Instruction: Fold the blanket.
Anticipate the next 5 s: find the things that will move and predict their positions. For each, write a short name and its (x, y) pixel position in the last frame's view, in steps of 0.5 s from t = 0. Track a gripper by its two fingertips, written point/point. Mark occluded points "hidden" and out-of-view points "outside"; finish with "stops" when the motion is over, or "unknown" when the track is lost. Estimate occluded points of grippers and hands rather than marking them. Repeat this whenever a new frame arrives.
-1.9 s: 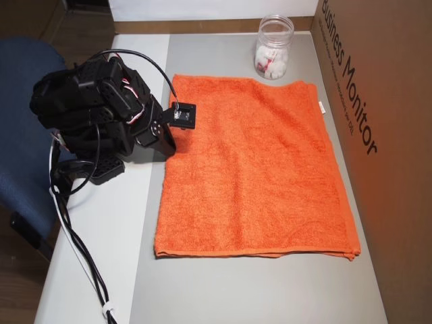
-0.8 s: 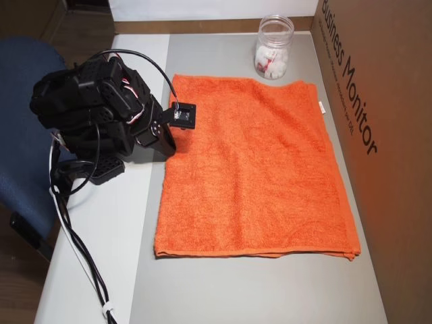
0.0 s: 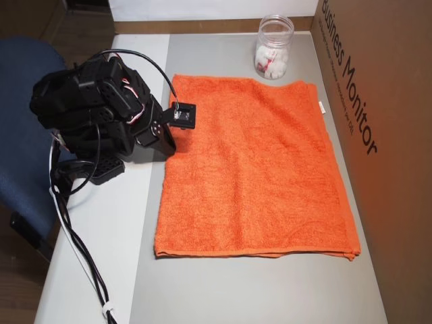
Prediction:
black gripper: (171, 156)/(175, 152) (175, 146)/(178, 142) (178, 136)/(181, 132) (172, 144)/(176, 139) (163, 157)/(169, 151) (154, 174)/(163, 166) (138, 212)/(158, 196) (127, 244)/(154, 223) (135, 253)/(160, 232) (148, 249)/(170, 230) (148, 252)/(168, 236)

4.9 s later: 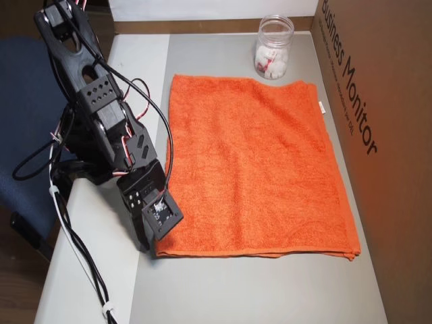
orange towel: (251, 171) (251, 171) (252, 171) (254, 173) (257, 174) (262, 173) (272, 167) (278, 163) (280, 157) (280, 149) (280, 138)
black gripper: (147, 250)/(167, 235) (150, 257)/(169, 240) (165, 245)/(169, 242) (170, 245)/(175, 242) (179, 235)/(185, 231) (197, 214)/(202, 208) (227, 168)/(231, 161) (256, 123)/(258, 115) (283, 88)/(283, 80) (298, 61)/(299, 54) (303, 40)/(303, 34)

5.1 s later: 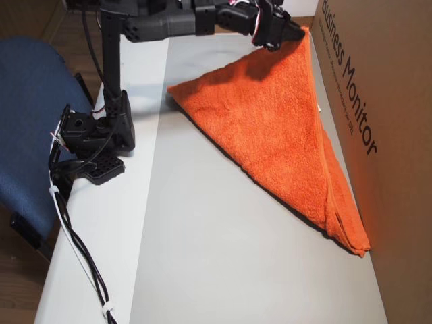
orange towel: (279, 136) (281, 140) (282, 145) (282, 147) stops
black gripper: (304, 36)/(304, 30) (301, 52)/(302, 47) (297, 72)/(298, 68) (292, 81)/(291, 76) (294, 77)/(289, 69) (290, 66)/(283, 56) (281, 49)/(275, 38) (261, 60)/(258, 46) (216, 89)/(220, 74) (183, 99)/(190, 86) (173, 101)/(180, 89)

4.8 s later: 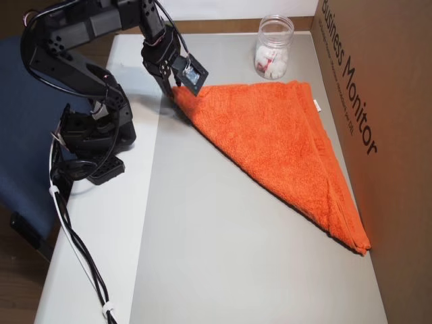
orange towel: (282, 148) (282, 148) (282, 148) (282, 148) (282, 148) (282, 148) (282, 148) (282, 147) (284, 148) (287, 150) (291, 153)
black gripper: (172, 99)/(180, 86) (174, 105)/(181, 92) (176, 112)/(183, 99) (173, 108)/(180, 94) (172, 105)/(177, 91) (170, 101)/(174, 91) (171, 92)/(175, 83) (178, 78)/(182, 69) (192, 78)/(197, 71) (215, 90)/(220, 84) (247, 106)/(251, 100)

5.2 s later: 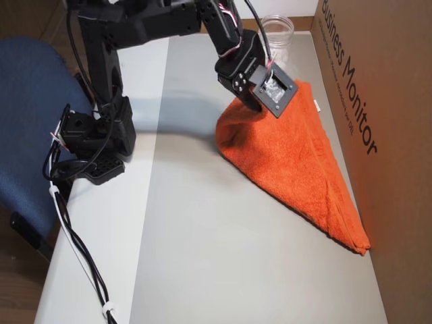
orange towel: (292, 154) (296, 157) (297, 159) (300, 160) (302, 163) (306, 167) (308, 172) (309, 176) stops
black gripper: (261, 111)/(265, 105) (285, 135)/(290, 129) (298, 155)/(303, 149) (317, 154)/(322, 147) (334, 167)/(340, 158) (346, 198)/(352, 187) (338, 229)/(347, 221) (328, 248)/(337, 241) (327, 252)/(336, 244) (323, 255)/(337, 242) (318, 263)/(337, 242)

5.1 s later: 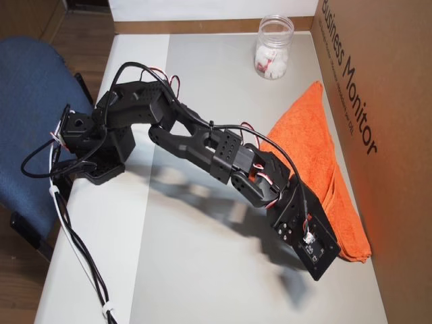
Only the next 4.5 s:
orange towel: (310, 178) (310, 178) (310, 178) (310, 178) (310, 178) (309, 178) (308, 177) (307, 177) (304, 177) (300, 177)
black gripper: (317, 265)/(337, 242) (321, 269)/(339, 240) (333, 232)/(344, 211) (337, 193)/(341, 183) (332, 167)/(335, 161) (298, 173)/(302, 167) (293, 176)/(296, 169) (280, 175)/(283, 168) (273, 173)/(277, 167) (267, 172)/(271, 166)

